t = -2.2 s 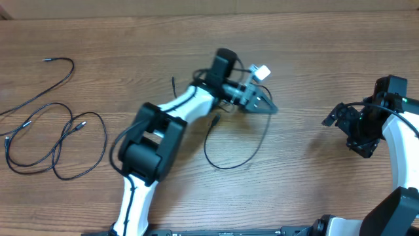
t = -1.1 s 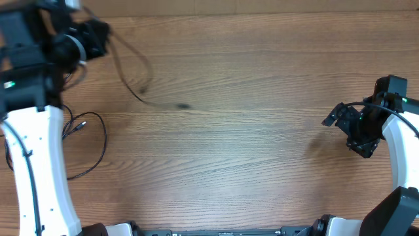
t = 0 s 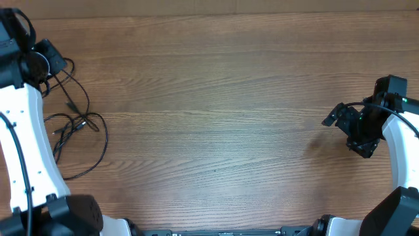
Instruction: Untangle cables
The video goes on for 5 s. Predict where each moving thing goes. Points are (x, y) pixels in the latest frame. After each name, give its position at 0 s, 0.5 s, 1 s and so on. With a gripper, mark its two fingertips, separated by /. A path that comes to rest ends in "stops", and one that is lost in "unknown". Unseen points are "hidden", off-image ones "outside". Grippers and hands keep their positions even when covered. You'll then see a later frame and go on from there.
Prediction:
robot's left gripper: (49, 65)/(49, 65) (42, 81)/(61, 69) (40, 84)/(63, 70) (68, 78)/(96, 59) (134, 92)/(167, 85) (133, 124)/(168, 123) (137, 137)/(171, 136) (136, 143)/(171, 143) (124, 156)/(160, 153) stops
robot's right gripper: (324, 124)/(350, 146) (324, 124)/(350, 146) (324, 124)/(350, 146) (314, 117)/(339, 137) (266, 116)/(295, 122) (278, 130)/(309, 137) (291, 116)/(325, 123) (302, 134)/(337, 141) (305, 135)/(340, 141) (305, 135)/(340, 141) (308, 137)/(344, 144)

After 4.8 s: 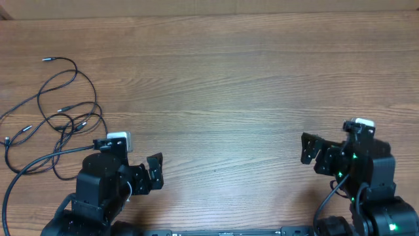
robot's left gripper: (124, 158)/(160, 155) (124, 158)/(160, 156) (124, 158)/(160, 156) (124, 158)/(160, 156) (124, 158)/(160, 156) (124, 158)/(160, 156) (123, 159)/(160, 156) (119, 156)/(153, 150) (125, 141)/(156, 140) (121, 132)/(156, 136) (123, 136)/(157, 141)
robot's right gripper: (305, 136)/(341, 143) (311, 135)/(346, 137) (304, 129)/(335, 125) (301, 129)/(334, 127) (297, 133)/(330, 131) stops

